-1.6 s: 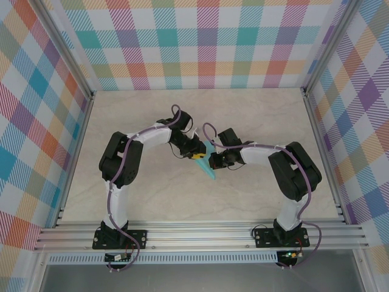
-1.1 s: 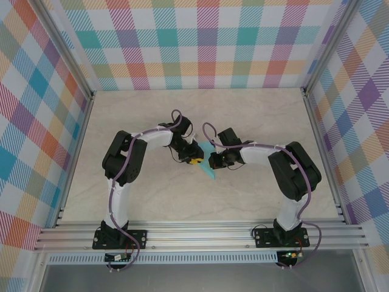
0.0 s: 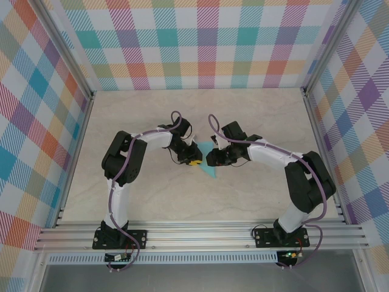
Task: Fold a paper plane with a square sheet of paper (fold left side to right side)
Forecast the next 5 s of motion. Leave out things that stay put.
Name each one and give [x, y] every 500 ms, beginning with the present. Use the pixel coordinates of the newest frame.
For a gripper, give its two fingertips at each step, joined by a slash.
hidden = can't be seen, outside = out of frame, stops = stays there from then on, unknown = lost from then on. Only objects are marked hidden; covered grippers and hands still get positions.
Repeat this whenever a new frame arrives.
robot's left gripper: [200, 164]/[202, 163] [200, 164]/[202, 163] [200, 164]/[202, 163] [199, 164]/[202, 163] [200, 164]/[202, 163] [199, 164]/[202, 163] [202, 160]/[205, 159] [209, 172]/[210, 172] [207, 172]/[209, 172] [202, 166]/[205, 166] [193, 157]/[197, 156]
robot's right gripper: [207, 163]/[212, 163] [205, 175]/[209, 175] [206, 176]/[211, 176] [213, 180]/[215, 180] stops

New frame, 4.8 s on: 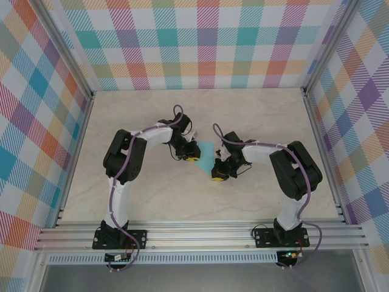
robot's left gripper: [196, 159]/[198, 158] [179, 149]/[186, 147] [189, 158]/[197, 154] [196, 157]/[200, 155] [196, 156]/[200, 154] [197, 154]/[202, 151] [197, 153]/[202, 150] [185, 146]/[194, 140] [188, 153]/[194, 149] [200, 157]/[206, 154] [200, 160]/[206, 156]
robot's right gripper: [213, 179]/[213, 179] [215, 174]/[217, 175] [213, 164]/[218, 165] [206, 167]/[213, 165] [206, 171]/[214, 167] [204, 170]/[213, 165] [206, 168]/[212, 165] [206, 168]/[209, 166] stops

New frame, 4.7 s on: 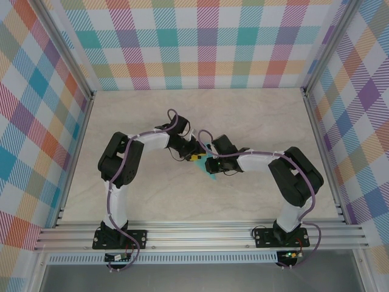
robot's right gripper: [207, 168]/[209, 167] [207, 167]/[209, 167] [207, 168]/[211, 168] [211, 158]/[216, 159] [209, 168]/[215, 168] [210, 173]/[213, 174] [213, 178]/[214, 178] stops

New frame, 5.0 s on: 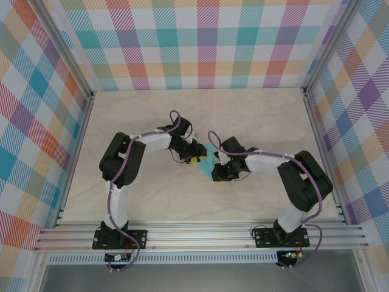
robot's left gripper: [200, 161]/[207, 158] [195, 154]/[203, 150] [193, 157]/[201, 154] [197, 155]/[202, 152] [199, 154]/[204, 151] [199, 153]/[205, 149] [192, 150]/[199, 145] [190, 156]/[196, 152] [199, 159]/[204, 155] stops
robot's right gripper: [213, 179]/[215, 179] [211, 176]/[215, 176] [209, 169]/[216, 168] [204, 172]/[213, 168] [204, 172]/[213, 167] [205, 173]/[212, 169] stops

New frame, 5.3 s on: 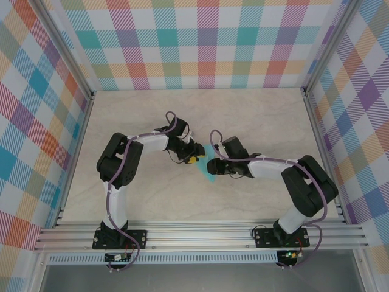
robot's right gripper: [208, 168]/[214, 167] [208, 170]/[214, 170] [205, 168]/[208, 168] [204, 168]/[205, 168] [205, 167]/[206, 167] [205, 166]/[206, 166] [204, 166]/[207, 166] [210, 160]/[214, 161] [206, 156]/[209, 157] [207, 158]/[207, 159] [209, 159]/[209, 159]

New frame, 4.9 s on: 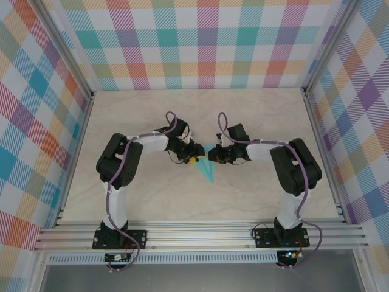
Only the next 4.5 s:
robot's left gripper: [199, 161]/[205, 157] [199, 161]/[205, 157] [199, 161]/[205, 157] [199, 161]/[205, 157] [199, 156]/[205, 153] [205, 153]/[209, 151] [205, 156]/[209, 154] stops
robot's right gripper: [208, 158]/[209, 159] [211, 160]/[212, 161] [212, 160]/[213, 161] [212, 160]/[212, 160] [212, 160]/[213, 161] [212, 160]/[213, 161] [212, 160]/[213, 161] [212, 160]/[213, 161] [212, 156]/[216, 157] [204, 168]/[207, 169]

